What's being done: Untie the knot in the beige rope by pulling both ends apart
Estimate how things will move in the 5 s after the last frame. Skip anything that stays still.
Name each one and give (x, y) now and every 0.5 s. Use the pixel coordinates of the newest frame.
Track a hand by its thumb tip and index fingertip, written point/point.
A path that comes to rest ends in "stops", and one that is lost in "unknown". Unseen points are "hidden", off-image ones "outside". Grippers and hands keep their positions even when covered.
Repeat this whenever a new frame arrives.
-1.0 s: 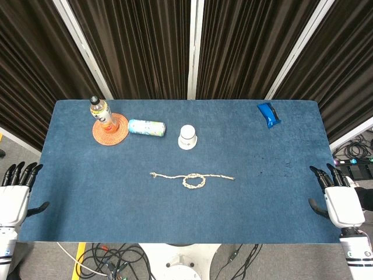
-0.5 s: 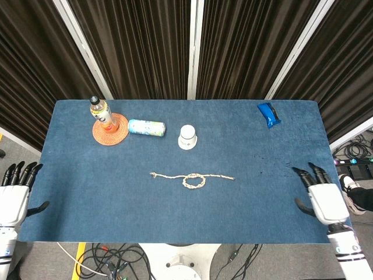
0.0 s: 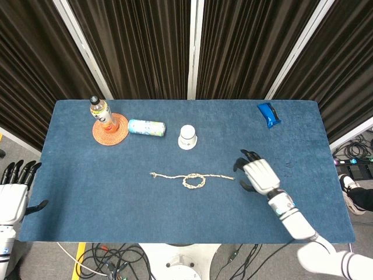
left robot hand: (47, 201)/(41, 164) (47, 201)/(40, 164) (46, 202)/(40, 165) (58, 198)/(54, 163) (107, 183)/(115, 156) (156, 178)/(160, 167) (166, 177)/(170, 171) (168, 178)/(172, 173) (169, 177)/(171, 173) (163, 176)/(166, 172) (141, 175)/(143, 170)
right robot hand: (241, 182)/(235, 170) (219, 177)/(213, 168) (214, 178)/(211, 172) (215, 177)/(213, 172) (220, 173)/(217, 168) (220, 171)/(217, 167) (220, 171)/(217, 167) (221, 171)/(218, 167) (221, 170)/(218, 166) (228, 169)/(226, 165) (253, 169)/(250, 165)

